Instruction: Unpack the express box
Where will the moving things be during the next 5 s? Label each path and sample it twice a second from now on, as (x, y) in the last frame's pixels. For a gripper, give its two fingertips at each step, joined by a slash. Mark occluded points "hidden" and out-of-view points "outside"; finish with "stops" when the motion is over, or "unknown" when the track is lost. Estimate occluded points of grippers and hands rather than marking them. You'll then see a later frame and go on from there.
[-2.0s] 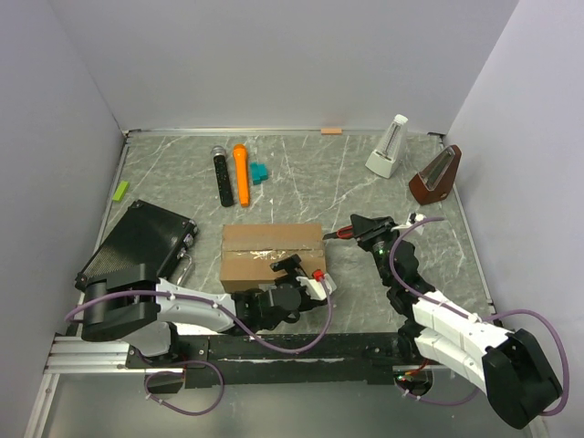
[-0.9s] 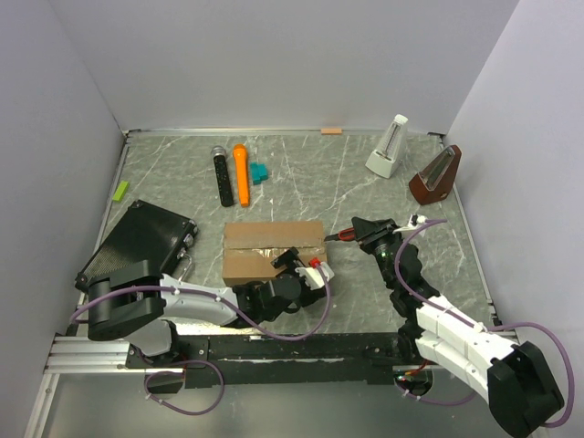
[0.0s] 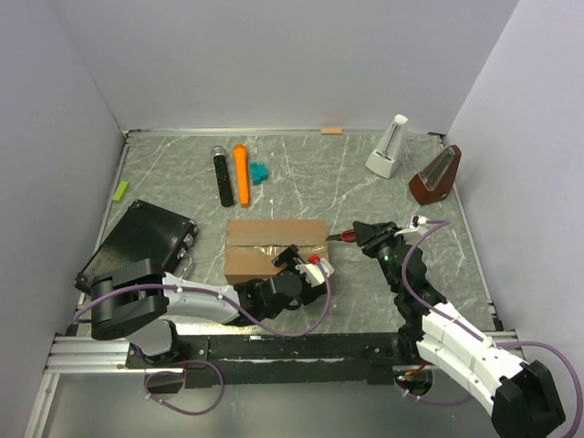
taped cardboard box: (276, 252) (277, 251) (277, 250) (272, 245) (267, 239) stops
red and black utility knife: (349, 235) (349, 236) (349, 236) (351, 245) (353, 255) (350, 248) (339, 253) (334, 255) (331, 255) stops
robot's left gripper: (296, 251)/(317, 275) (296, 251)/(316, 275) (296, 250)/(316, 274) (296, 249)/(317, 273) (281, 237)/(305, 257) (292, 237)/(316, 260) (297, 238)/(308, 261) (306, 255)/(310, 279) (317, 256)/(319, 269) (320, 265)/(320, 267) (323, 268)/(323, 270)
robot's right gripper: (354, 224)/(358, 226) (353, 225)/(357, 227) (353, 229)/(357, 231) (353, 237)/(358, 238) (353, 252)/(358, 254) (350, 241)/(355, 242) (329, 255)/(332, 252) (325, 259)/(326, 255) (320, 256)/(321, 252) (319, 257)/(320, 253) (314, 249)/(317, 240)

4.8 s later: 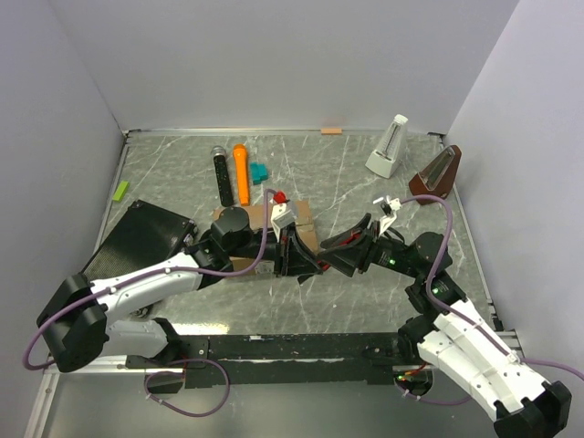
red and black utility knife: (327, 258) (329, 254) (331, 249) (334, 240) (339, 221) (338, 213) (334, 210) (333, 209) (334, 210) (332, 212) (330, 215)
robot's left gripper: (323, 268)/(323, 270) (324, 269)/(324, 271) (300, 248)/(309, 268) (272, 235)/(290, 249) (276, 237)/(296, 259) (278, 232)/(296, 255) (282, 237)/(298, 261) (282, 238)/(298, 262) (282, 238)/(298, 262) (282, 239)/(298, 263) (278, 241)/(294, 265)
robot's right gripper: (316, 253)/(320, 243) (313, 246)/(314, 242) (326, 233)/(329, 231) (343, 213)/(346, 214) (352, 199)/(355, 201) (347, 192)/(350, 194) (342, 192)/(345, 194) (342, 191)/(345, 193) (344, 193)/(347, 195) (340, 194)/(343, 196) (339, 199)/(342, 201)

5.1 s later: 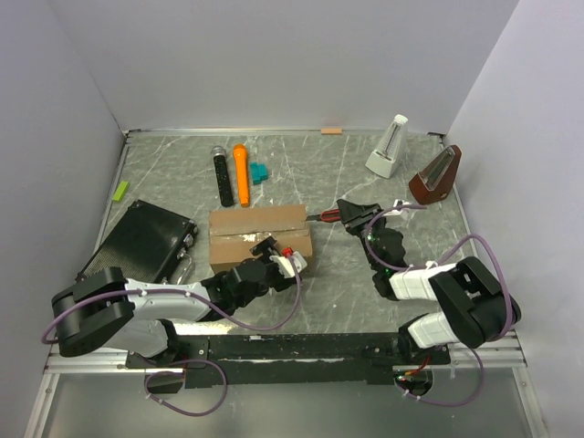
red and black utility knife: (330, 215) (334, 221) (337, 226) (336, 225) (335, 225) (334, 224) (334, 223) (332, 223) stops
robot's right gripper: (340, 200)/(342, 202) (351, 203)/(354, 205) (347, 210)/(349, 212) (347, 207)/(349, 209) (344, 209)/(346, 210) (345, 206)/(348, 208) (343, 207)/(346, 209) (342, 207)/(345, 209) (339, 208)/(341, 210) stops

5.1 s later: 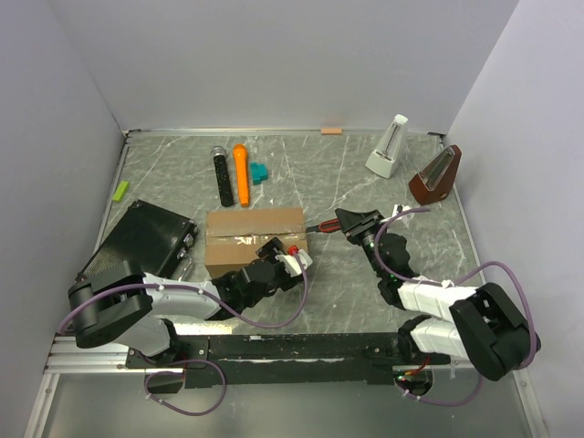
taped cardboard box: (256, 244) (258, 244) (259, 244) (261, 243) (262, 243) (261, 241) (255, 237) (250, 233) (250, 233) (250, 233) (254, 240)
red and black utility knife: (329, 226) (331, 227) (332, 228) (334, 229) (336, 232) (337, 236) (337, 245) (338, 247) (331, 228) (322, 214) (332, 217)
robot's left gripper: (281, 242)/(298, 263) (282, 242)/(299, 262) (284, 240)/(302, 260) (285, 241)/(302, 260) (285, 241)/(303, 261) (286, 241)/(303, 261) (275, 232)/(294, 249) (270, 233)/(291, 252) (274, 235)/(294, 256) (244, 212)/(270, 223) (229, 174)/(253, 171)
robot's right gripper: (336, 211)/(339, 213) (336, 213)/(339, 215) (339, 216)/(341, 219) (339, 220)/(342, 222) (341, 225)/(343, 227) (343, 229)/(346, 231) (336, 249)/(339, 251) (345, 240)/(348, 242) (339, 217)/(342, 219) (329, 208)/(331, 209) (341, 210)/(344, 212)

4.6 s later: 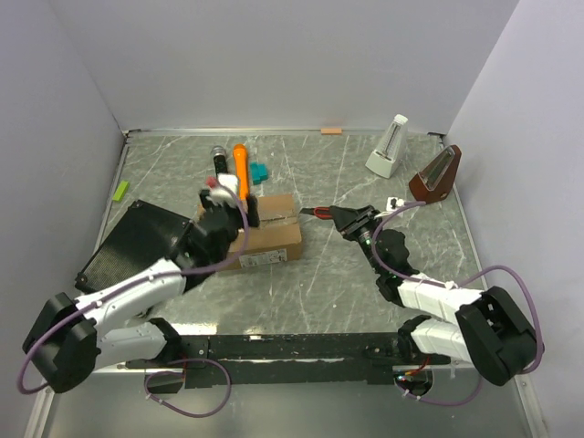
taped cardboard box: (250, 233) (255, 242) (260, 254) (258, 261) (256, 262) (254, 261) (254, 259) (254, 256) stops
red and black utility knife: (324, 213) (334, 218) (344, 223) (340, 238) (335, 255) (334, 254) (335, 250) (334, 248) stops
robot's left gripper: (227, 197)/(256, 200) (239, 177)/(262, 176) (272, 206)/(290, 213) (255, 201)/(279, 209) (268, 250)/(284, 271) (270, 270)/(280, 296) (282, 265)/(292, 290) (281, 257)/(293, 282) stops
robot's right gripper: (332, 206)/(335, 208) (343, 210)/(347, 211) (350, 217)/(354, 218) (351, 237)/(354, 238) (340, 249)/(343, 249) (335, 248)/(338, 249) (340, 243)/(343, 244) (340, 242)/(343, 243) (342, 238)/(345, 239) stops

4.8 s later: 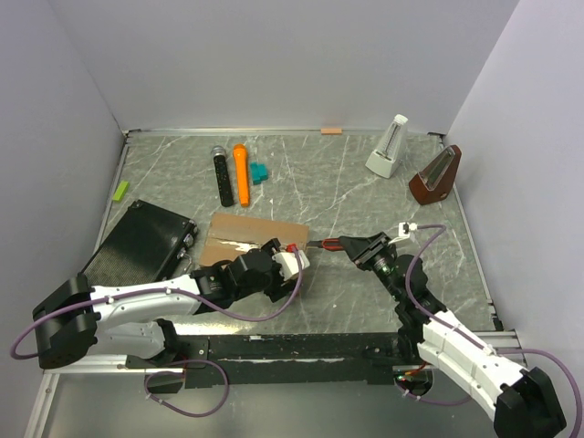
taped cardboard box: (254, 253) (253, 252) (253, 251) (256, 247) (266, 237) (271, 231) (274, 228) (280, 225) stops
red and black utility knife: (333, 245) (332, 246) (331, 248) (333, 249) (336, 251) (338, 245) (344, 240) (356, 238) (357, 239) (353, 240) (351, 241)
robot's left gripper: (279, 256)/(292, 281) (280, 256)/(294, 280) (280, 255)/(296, 278) (277, 255)/(294, 278) (271, 253)/(290, 275) (274, 252)/(293, 273) (284, 245)/(304, 264) (289, 243)/(309, 262) stops
robot's right gripper: (340, 238)/(343, 239) (337, 239)/(339, 241) (338, 242)/(341, 244) (339, 243)/(341, 246) (342, 245)/(345, 247) (342, 240)/(346, 242) (348, 230)/(352, 232) (362, 230)/(366, 233) (359, 236)/(363, 238) stops

